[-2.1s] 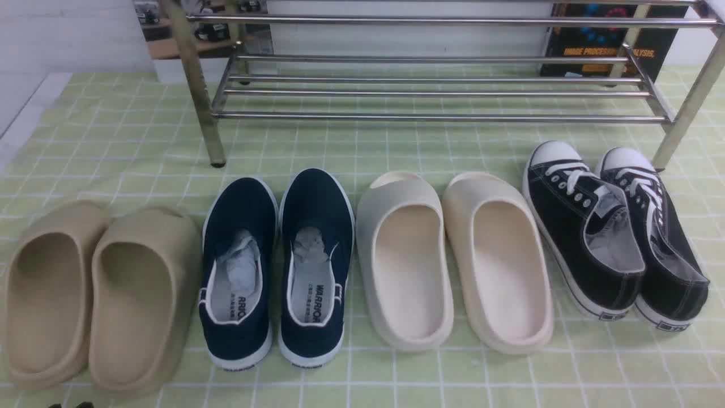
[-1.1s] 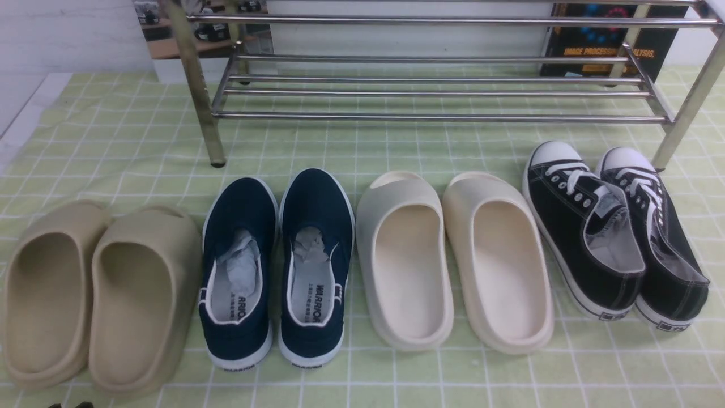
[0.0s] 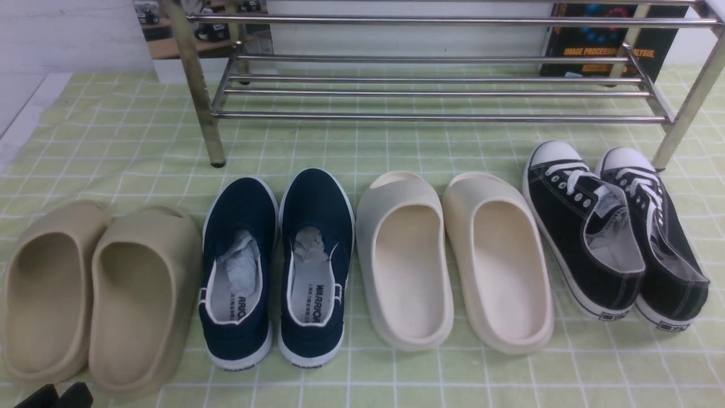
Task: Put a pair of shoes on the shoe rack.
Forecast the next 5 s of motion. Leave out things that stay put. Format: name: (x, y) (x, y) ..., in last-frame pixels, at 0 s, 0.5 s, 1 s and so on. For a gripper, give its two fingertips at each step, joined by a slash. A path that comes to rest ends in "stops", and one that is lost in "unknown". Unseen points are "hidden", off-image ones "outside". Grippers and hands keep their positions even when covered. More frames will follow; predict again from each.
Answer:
black lace-up sneaker: (583, 230) (583, 230) (583, 230) (583, 230) (583, 230) (583, 197) (582, 143) (540, 95) (537, 84) stops
robot's left gripper: (62, 404)/(89, 403) (30, 351)/(58, 350) (54, 399)/(83, 400) outside stops
robot's right gripper: outside outside outside (706, 240)/(709, 240) (572, 235)/(606, 225) (578, 227)/(580, 227) (560, 146)/(562, 146) (514, 98)/(516, 97) (514, 83)/(519, 82) (513, 73)/(551, 67) (601, 67)/(649, 61)

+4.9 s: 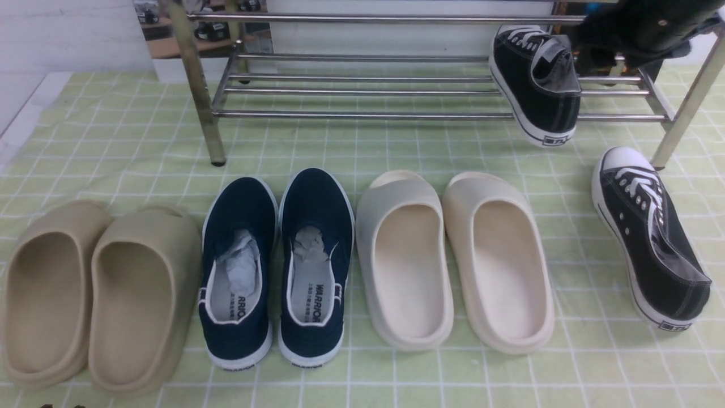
black lace-up sneaker: (651, 238) (651, 238) (651, 238) (684, 178) (637, 105) (606, 93) stops
robot's right gripper: (571, 73)/(616, 66) (643, 209)/(694, 207) (613, 249)/(649, 245) (664, 194)/(669, 193) (606, 110)/(610, 109) (577, 93)/(584, 92) (579, 78)/(617, 72) outside outside outside outside

